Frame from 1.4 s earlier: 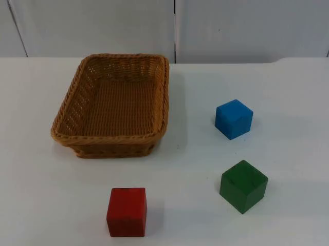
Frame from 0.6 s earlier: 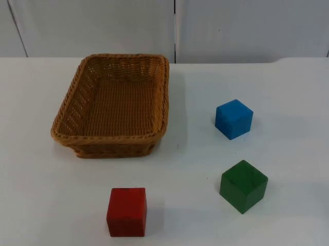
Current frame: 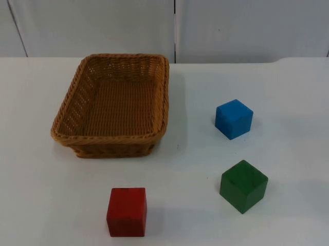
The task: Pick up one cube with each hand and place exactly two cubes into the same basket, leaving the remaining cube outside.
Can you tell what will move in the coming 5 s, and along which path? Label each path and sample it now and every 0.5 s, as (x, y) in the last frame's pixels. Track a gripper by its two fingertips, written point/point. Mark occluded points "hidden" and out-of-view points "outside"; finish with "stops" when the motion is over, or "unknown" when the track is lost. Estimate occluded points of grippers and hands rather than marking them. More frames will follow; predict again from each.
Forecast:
robot's left gripper: outside outside outside outside outside (20, 106)/(76, 109) (60, 150)/(110, 158) (83, 180)/(135, 187) (93, 210)/(145, 215) (94, 211)/(145, 216) (96, 206)/(147, 210)
robot's right gripper: outside outside outside outside outside (247, 29)/(285, 17) (236, 77)/(271, 63) (221, 83)/(255, 69) (212, 90)/(245, 77) (209, 111)/(241, 99) (213, 120)/(245, 110)

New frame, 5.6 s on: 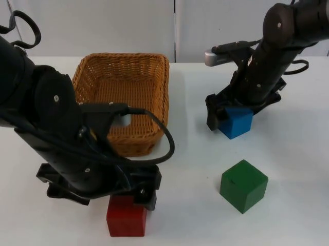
red cube: (127, 212) (124, 214) (110, 213) (104, 171) (95, 130) (93, 130) (91, 127) (88, 117) (85, 107) (87, 103) (97, 111)
blue cube: (234, 119) (234, 119) (238, 118) (249, 48) (260, 1) (256, 4) (240, 10) (216, 22) (193, 33) (172, 45) (155, 57)
robot's left gripper: (98, 202)/(148, 206) (97, 212)/(147, 217) (108, 216)/(134, 219) (107, 168)/(135, 172) (97, 126)/(127, 130) (97, 125)/(127, 130) (96, 120)/(125, 126) (104, 112)/(132, 120) (80, 93)/(106, 99) (92, 96)/(114, 104) (103, 105)/(122, 115)
robot's right gripper: (213, 126)/(244, 116) (213, 126)/(243, 116) (220, 125)/(238, 119) (228, 43)/(248, 38) outside (241, 0)/outside (210, 19)/(231, 12) (195, 27)/(216, 22) (178, 34)/(197, 31) (143, 46)/(162, 43) (131, 62)/(149, 59)

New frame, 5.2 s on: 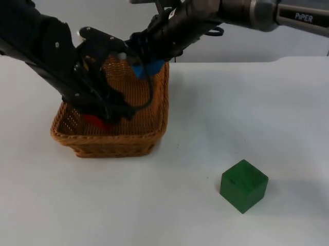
red cube: (101, 114) (93, 111) (93, 111) (94, 113) (97, 116) stops
blue cube: (148, 62) (147, 58) (148, 67) (139, 79) (124, 87) stops
robot's left gripper: (99, 107)/(118, 116) (91, 106)/(111, 115) (91, 106)/(111, 114) (87, 104)/(116, 117) (83, 79)/(115, 93) outside/(98, 13) outside outside outside outside outside
robot's right gripper: (130, 60)/(148, 57) (130, 58)/(148, 54) (132, 72)/(149, 68) (130, 74)/(151, 69) (128, 31)/(154, 25) outside outside outside outside outside outside

